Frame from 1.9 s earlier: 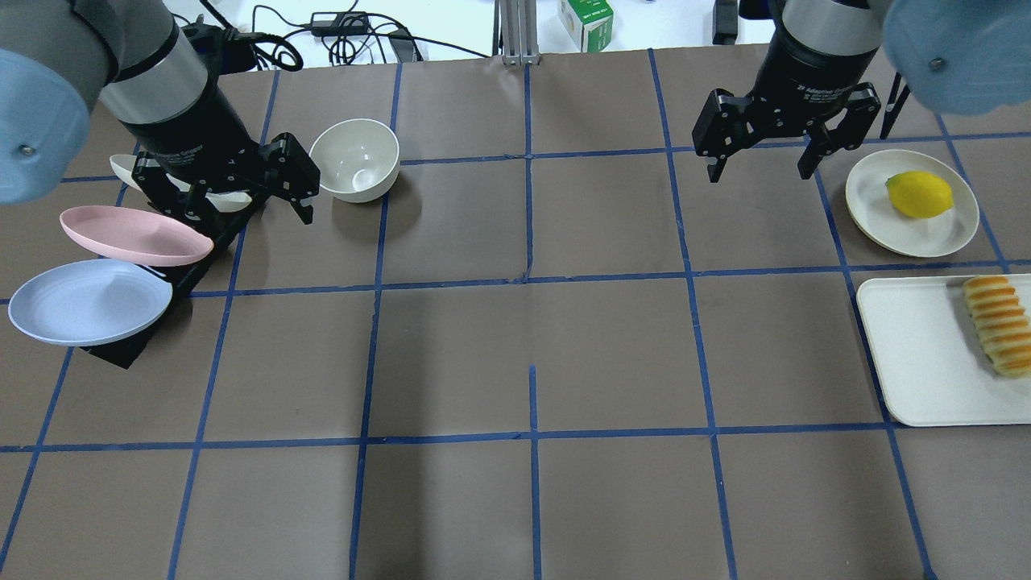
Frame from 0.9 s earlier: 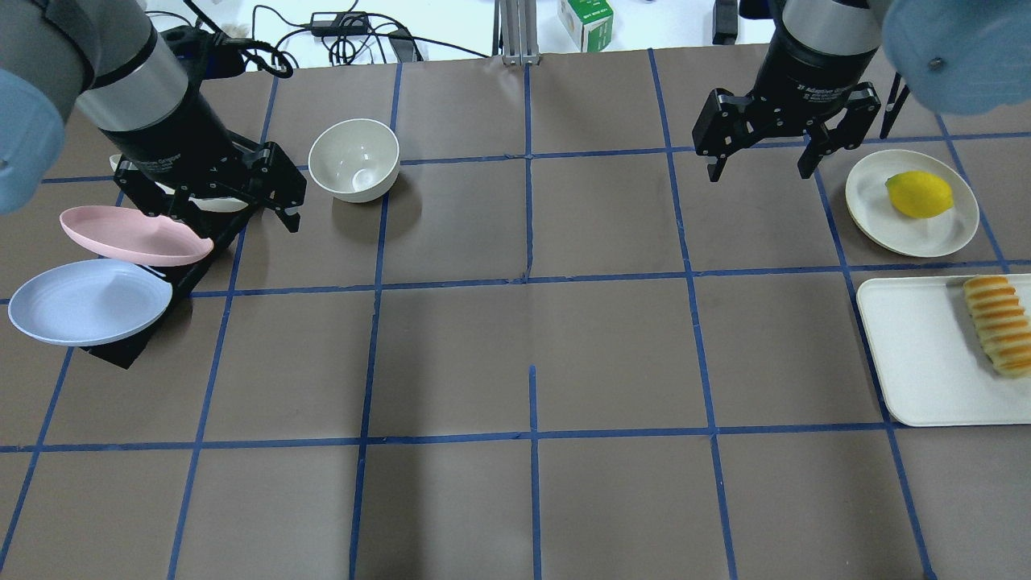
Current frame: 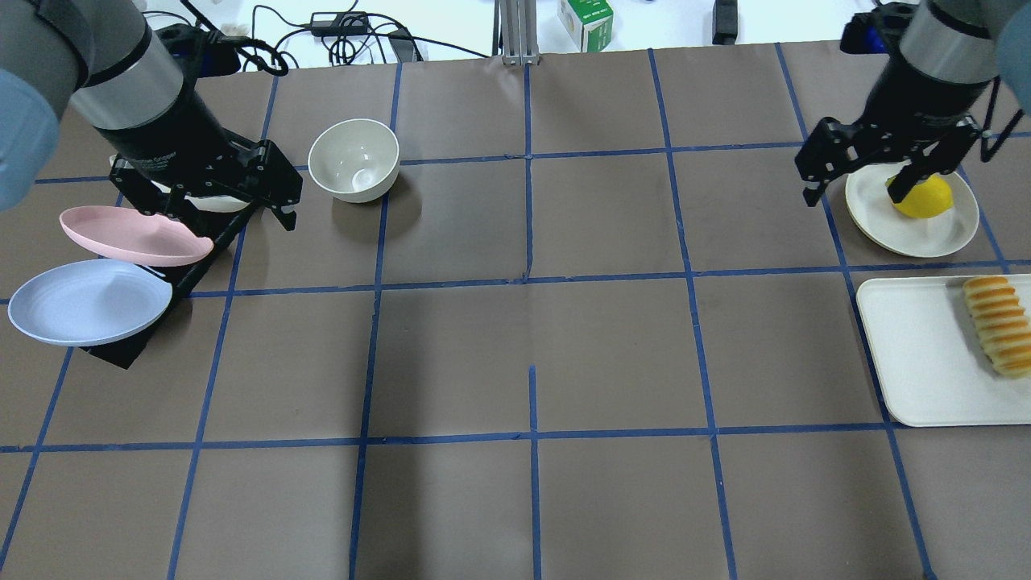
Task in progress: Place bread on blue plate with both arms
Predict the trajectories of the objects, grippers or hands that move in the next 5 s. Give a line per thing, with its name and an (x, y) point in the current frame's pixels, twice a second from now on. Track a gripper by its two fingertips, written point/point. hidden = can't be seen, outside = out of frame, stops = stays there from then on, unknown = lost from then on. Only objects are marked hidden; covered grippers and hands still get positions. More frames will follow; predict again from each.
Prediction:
blue plate: (90, 301) (90, 301) (90, 301) (90, 301) (90, 301) (90, 301) (90, 301) (86, 303) (57, 313) (18, 335) (31, 316)
ridged golden bread: (1000, 324) (1000, 324) (1000, 324) (1000, 324) (1000, 324) (1000, 324) (1000, 324) (1002, 324) (1012, 311) (1020, 298) (1021, 292)
robot's left gripper: (205, 234)/(288, 227) (123, 227)/(206, 210) outside/(17, 227) outside outside outside/(17, 303) outside/(31, 308) (6, 329)/(14, 325) outside outside outside
robot's right gripper: (810, 201)/(889, 198) (947, 220)/(1022, 224) (996, 260)/outside (977, 281)/outside (967, 303)/(1026, 299) (971, 322)/(1027, 317) (970, 326)/(1023, 321) (978, 328)/(1002, 325) (990, 316)/(1010, 313) (999, 299)/(1019, 296) (1000, 294)/(1021, 291)

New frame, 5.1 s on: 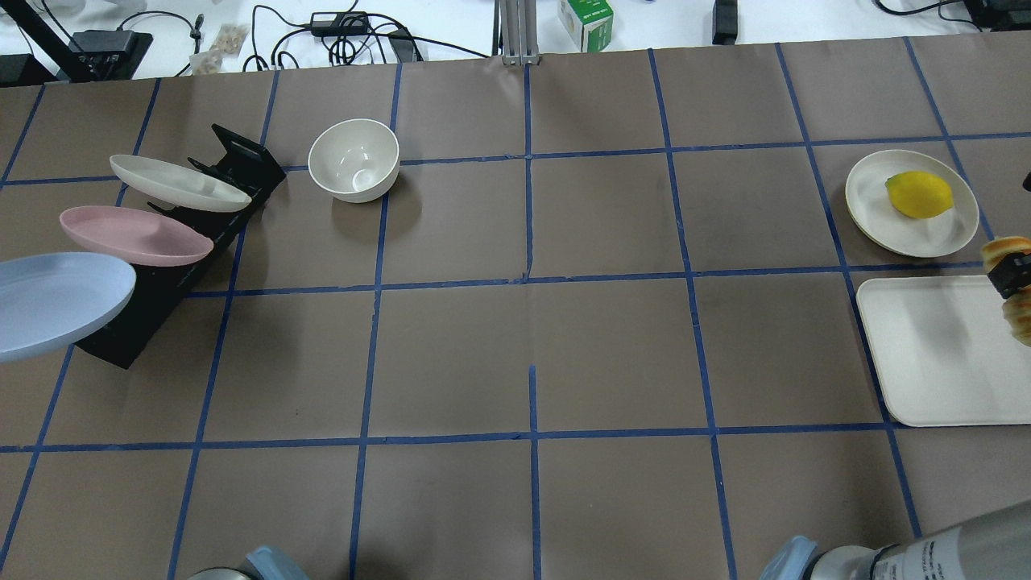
blue plate: (39, 308) (234, 224) (374, 222) (506, 227) (529, 239) (539, 261) (541, 272) stops
ridged golden bread: (1021, 292) (1011, 281) (994, 273) (977, 264) (926, 254) (837, 238) (746, 235) (664, 237) (595, 253) (549, 265) (549, 269)
robot's left gripper: outside (146, 236)/(146, 236) (356, 230)/(356, 230) (440, 241)/(440, 241) (468, 253)/(468, 253) (481, 278)/(481, 278) (470, 277)/(488, 269) (404, 228)/(457, 205) (254, 192)/(320, 177) (164, 193)/(248, 182) (180, 209)/(264, 194)
robot's right gripper: (1000, 293)/(1021, 290) (992, 283)/(1013, 280) (978, 276)/(1000, 274) (951, 266)/(971, 263) (903, 255)/(923, 253) (806, 241)/(827, 239) (732, 237)/(752, 236) (640, 237)/(661, 237) (560, 251)/(583, 252) (531, 257)/(559, 258) (521, 262)/(571, 263)

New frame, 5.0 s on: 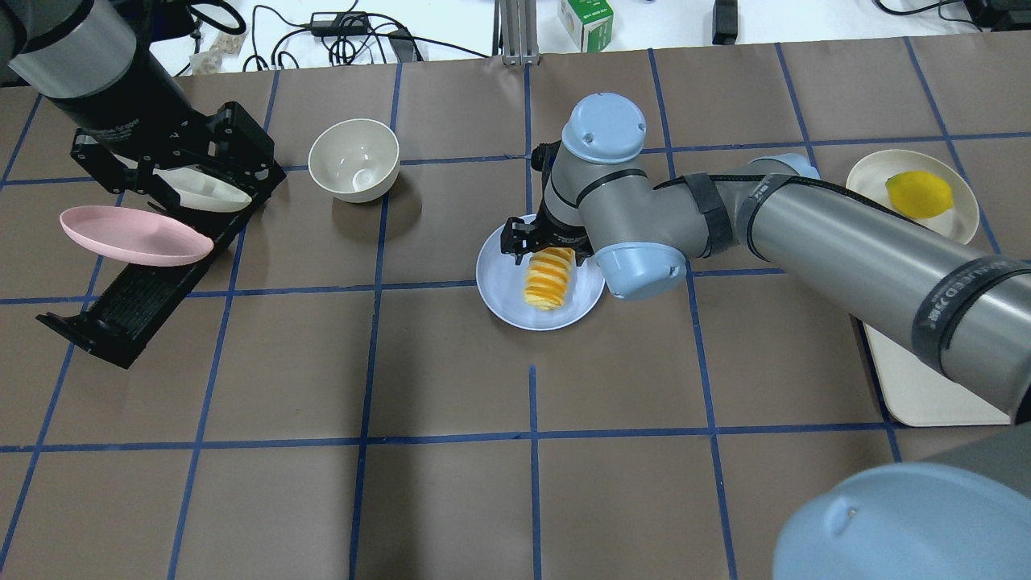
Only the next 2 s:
robot's left gripper: (180, 209)/(265, 195) (202, 223)/(288, 216) (188, 227)/(275, 228) stops
robot's right gripper: (521, 262)/(572, 263) (537, 225)/(596, 227) (641, 173)/(715, 179) (668, 126)/(752, 125) (687, 131)/(771, 119)

